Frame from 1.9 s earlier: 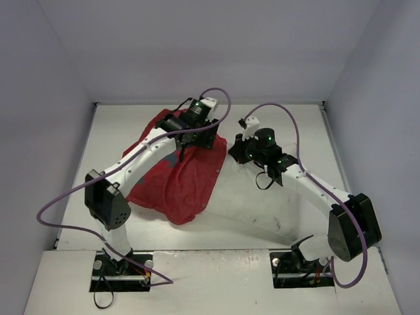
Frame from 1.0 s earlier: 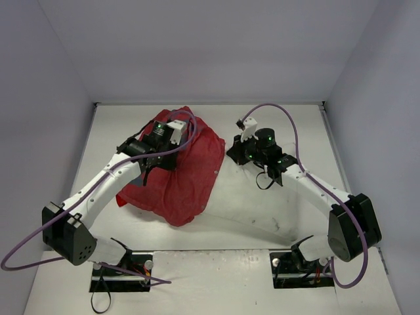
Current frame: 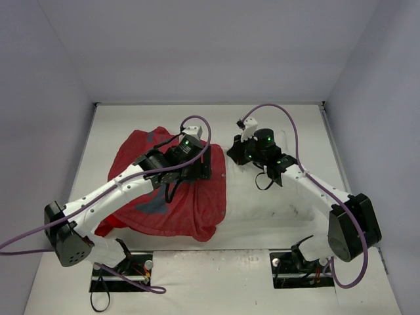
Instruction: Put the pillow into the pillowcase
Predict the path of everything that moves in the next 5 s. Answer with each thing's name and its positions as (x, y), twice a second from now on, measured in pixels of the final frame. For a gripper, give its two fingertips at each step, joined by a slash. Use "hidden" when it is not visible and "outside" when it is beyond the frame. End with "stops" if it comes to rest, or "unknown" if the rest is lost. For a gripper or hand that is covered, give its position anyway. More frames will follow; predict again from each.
white pillow: (248, 182) (248, 182) (238, 182) (237, 182) (238, 182) (240, 182) (240, 179) (238, 171) stops
red patterned pillowcase: (167, 186) (172, 164) (177, 151) (179, 147) (180, 146) (180, 147) (176, 150) (162, 161) (157, 166) stops
left gripper: (191, 179)/(208, 179) (202, 148)/(206, 149) (176, 150)/(190, 152) (174, 153)/(187, 155) (180, 157)/(189, 157) (187, 164)/(191, 163) (194, 172)/(198, 171) (193, 171)/(205, 172) (192, 157)/(204, 158) (192, 136)/(198, 137) (209, 135)/(212, 135)
right gripper: (226, 152)/(228, 155) (234, 146)/(236, 150) (225, 146)/(233, 158) (223, 150)/(230, 161) (223, 156)/(228, 163) (223, 161)/(225, 164) (221, 159)/(223, 162) (218, 158)/(220, 161) (218, 150)/(222, 156) (219, 140)/(228, 151) (226, 142)/(228, 144)

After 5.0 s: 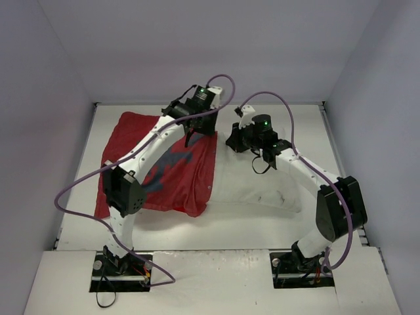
white pillow: (239, 169) (244, 170) (244, 170) (245, 172) (251, 175) (250, 176) (248, 176) (248, 177) (248, 177) (249, 176) (257, 173)
red patterned pillowcase: (159, 167) (163, 168) (164, 167) (165, 171) (171, 189) (170, 192) (168, 195) (168, 196) (168, 196) (171, 193) (185, 183)
left gripper: (209, 135)/(213, 135) (217, 144)/(221, 143) (193, 155)/(209, 158) (196, 178)/(202, 178) (216, 174)/(221, 173) (190, 173)/(200, 171) (164, 171)/(178, 169) (167, 156)/(183, 153) (166, 159)/(182, 155) (170, 168)/(176, 166) (187, 156)/(192, 155)
right gripper: (226, 142)/(228, 144) (224, 142)/(226, 145) (233, 142)/(241, 155) (237, 155)/(244, 164) (239, 153)/(241, 156) stops

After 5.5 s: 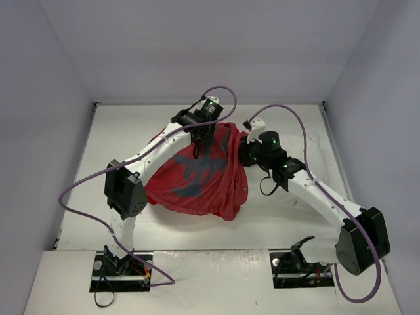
white pillow: (264, 171) (264, 171) (264, 171) (264, 171) (262, 171) (261, 171) (264, 172) (264, 173) (262, 172) (257, 179) (255, 182)
red patterned pillowcase: (199, 172) (199, 172) (199, 172) (198, 171) (194, 171) (192, 171) (197, 177) (194, 184) (193, 169) (193, 157) (193, 153)
left gripper: (205, 144)/(209, 144) (205, 140)/(210, 140) (212, 140)/(217, 140) (231, 147)/(235, 147) (201, 156)/(212, 159) (187, 166)/(195, 168) (216, 177)/(220, 177) (207, 183)/(219, 184) (201, 154)/(207, 154) (166, 152)/(180, 152) (156, 158)/(172, 160)
right gripper: (238, 152)/(240, 156) (248, 152)/(250, 156) (254, 151)/(256, 155) (251, 151)/(253, 154) (248, 151)/(250, 155) (247, 152)/(249, 155) (247, 151)/(249, 154) (245, 151)/(247, 155) (246, 150)/(248, 153) (231, 150)/(241, 161) (217, 159)/(231, 170)

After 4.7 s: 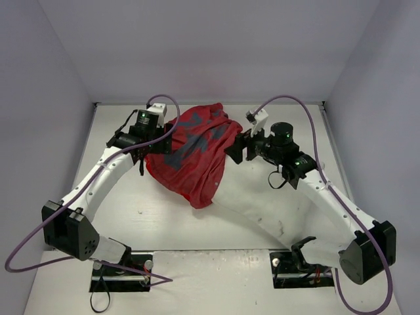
white pillow: (255, 182) (255, 182) (255, 182) (260, 180) (265, 176) (264, 174) (261, 176) (260, 176) (259, 175) (256, 173) (250, 165)
red patterned pillowcase: (193, 153) (193, 153) (193, 153) (194, 157) (195, 163) (195, 156) (199, 148) (199, 147) (201, 145) (202, 144) (189, 147)
left gripper: (153, 153)/(170, 154) (158, 160)/(173, 164) (158, 168)/(171, 173) (174, 170)/(182, 172) (194, 170)/(199, 169) (181, 166)/(188, 164) (169, 159)/(185, 157) (174, 157)/(187, 156) (202, 155)/(205, 152) (211, 160)/(215, 157) (187, 151)/(198, 147)
right gripper: (224, 150)/(238, 164) (213, 164)/(227, 174) (210, 167)/(225, 175) (213, 161)/(223, 168) (217, 155)/(220, 158) (219, 163)/(228, 173) (234, 169)/(237, 172) (232, 167)/(234, 170) (230, 162)/(232, 166) (226, 159)/(228, 163) (220, 150)/(228, 159)

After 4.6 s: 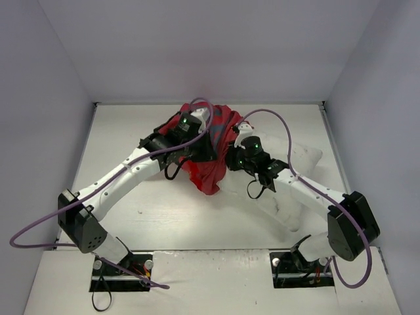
white pillow: (256, 173) (249, 164) (245, 159) (245, 159) (245, 159) (245, 159) (246, 159) (246, 159) (246, 159) (246, 161) (246, 164)
red patterned pillowcase: (202, 144) (187, 147) (177, 150) (176, 150) (176, 150) (176, 151) (184, 149) (188, 149) stops
left gripper: (212, 160)/(216, 158) (183, 149)/(195, 146) (162, 144)/(179, 140) (158, 146)/(175, 143) (160, 147)/(175, 145) (165, 149)/(172, 147) stops
right gripper: (225, 159)/(227, 163) (219, 149)/(228, 158) (212, 144)/(225, 155) (206, 146)/(220, 155) (208, 146)/(219, 153) (209, 144)/(214, 149) (235, 149)/(237, 153) (247, 128)/(255, 137) (238, 122)/(245, 131) (241, 125)/(246, 132) (251, 128)/(255, 133)

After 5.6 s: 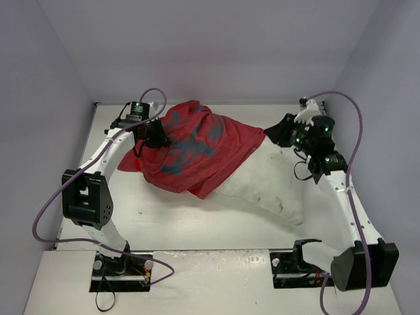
white pillow: (247, 167) (235, 149) (222, 135) (219, 134) stops
red patterned pillowcase: (191, 148) (183, 146) (176, 145) stops
left gripper: (167, 145)/(170, 143) (160, 149)/(164, 147) (157, 152)/(161, 149) stops
right gripper: (264, 131)/(266, 133) (242, 145)/(245, 147) (235, 136)/(239, 139) (228, 137)/(237, 141) (220, 139)/(230, 144) (223, 145)/(233, 150) (227, 141)/(234, 145) (229, 135)/(235, 139) (225, 133)/(233, 139) (224, 136)/(227, 141) (236, 138)/(238, 141)

